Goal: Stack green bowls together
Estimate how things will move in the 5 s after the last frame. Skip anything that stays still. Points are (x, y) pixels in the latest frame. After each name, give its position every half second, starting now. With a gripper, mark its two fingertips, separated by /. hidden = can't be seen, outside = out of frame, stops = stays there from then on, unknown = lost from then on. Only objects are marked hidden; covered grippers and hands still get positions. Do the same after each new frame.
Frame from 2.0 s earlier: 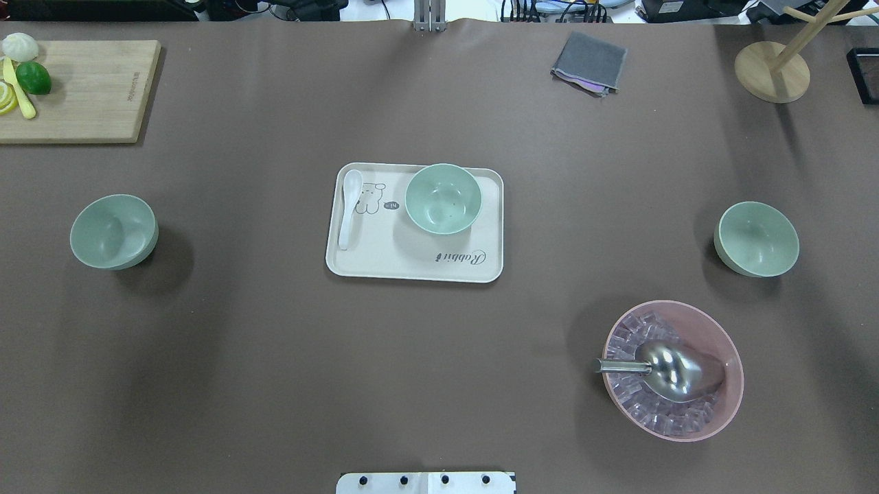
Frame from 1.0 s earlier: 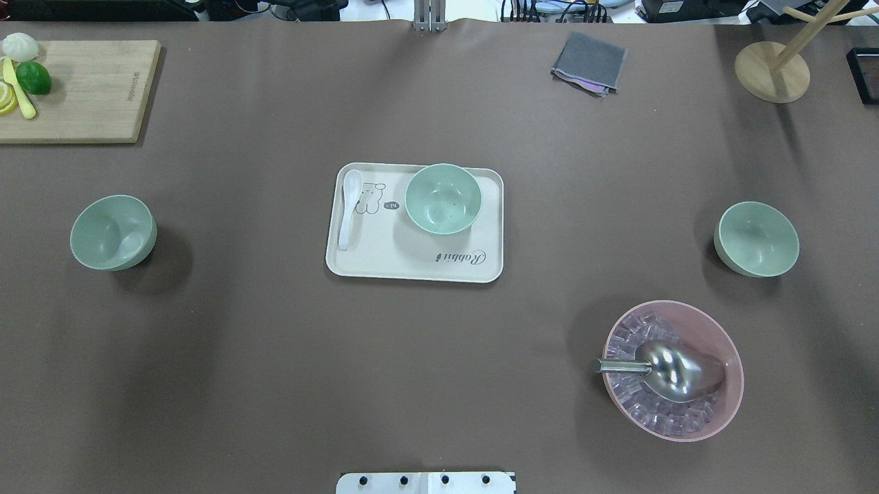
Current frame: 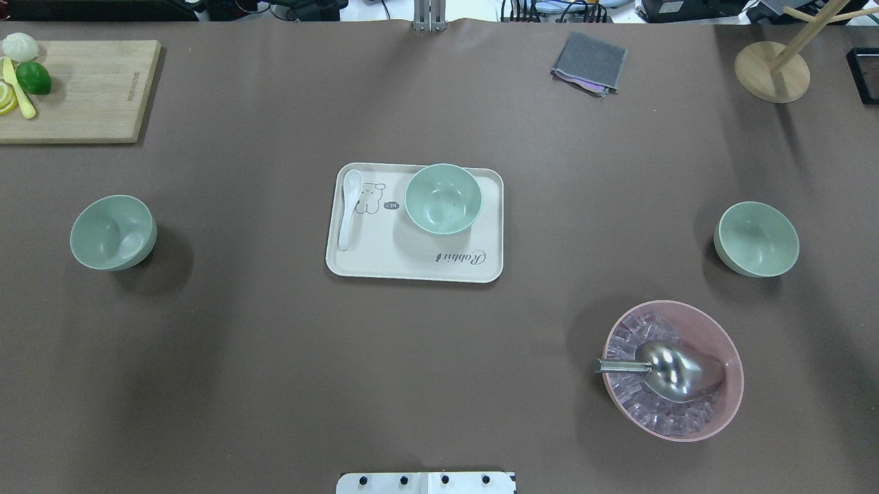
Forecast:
robot's left gripper: outside outside outside outside outside outside outside outside/(6, 178) outside/(13, 171) stops
robot's right gripper: outside outside outside outside outside outside (801, 180)/(849, 170) (764, 192)/(810, 185) (768, 216)/(809, 208) (778, 231)/(805, 225) (784, 227)/(786, 227)

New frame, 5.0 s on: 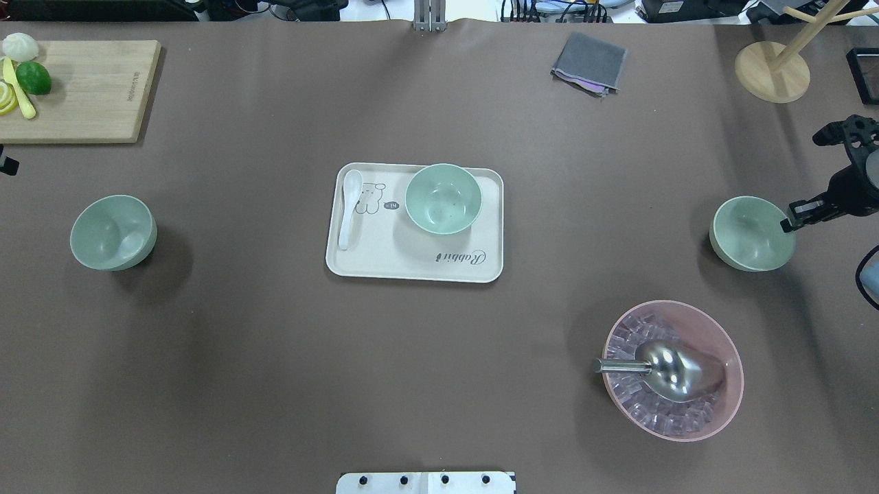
green bowl: (753, 233) (725, 209) (618, 172) (503, 161) (456, 167) (438, 174) (441, 183) (444, 192) stops
green bowl: (114, 232) (114, 232) (114, 232) (114, 232) (114, 232) (114, 232) (114, 232) (114, 232) (114, 232) (114, 232) (136, 220)
robot's left gripper: outside/(14, 168) outside/(14, 168) outside/(28, 180) (17, 211)/(62, 214) (40, 218)/(82, 221) (46, 218)/(88, 221) (49, 216)/(91, 219) (51, 217)/(91, 219) (60, 226)/(93, 228) (71, 230)/(98, 231) (96, 223)/(99, 223)
robot's right gripper: (784, 227)/(786, 227) (765, 212)/(767, 212) (649, 175)/(650, 175) (540, 172)/(542, 173) (492, 179)/(494, 180) (477, 187)/(479, 187) (475, 196)/(477, 197) (469, 167)/(504, 183) (517, 131)/(564, 156) (550, 124)/(597, 149) (591, 107)/(638, 133)

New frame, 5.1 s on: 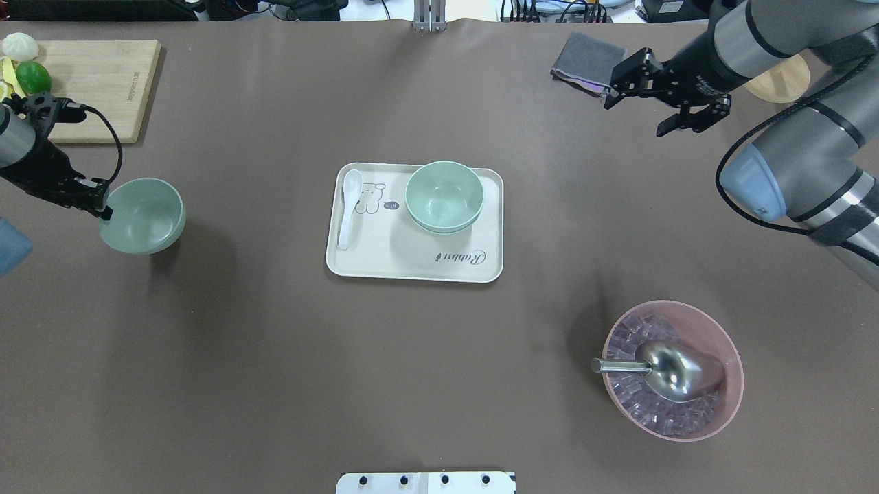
green bowl: (143, 215) (266, 200) (389, 185) (439, 184) (445, 178) (444, 184) stops
robot's left gripper: (110, 211)/(112, 211) (212, 171)/(214, 171) (345, 192)/(348, 192) (396, 192)/(398, 192) (403, 186)/(405, 185) (407, 187)/(409, 187) (382, 180)/(418, 174) (285, 176)/(338, 175) (130, 153)/(188, 169) outside/(3, 165) outside
robot's right gripper: (611, 106)/(658, 131) (695, 126)/(742, 143) (763, 155)/(812, 161) (775, 163)/(823, 168) (777, 164)/(826, 169) (778, 164)/(826, 169) (778, 164)/(826, 168) (796, 161)/(845, 164) (858, 157)/outside outside outside

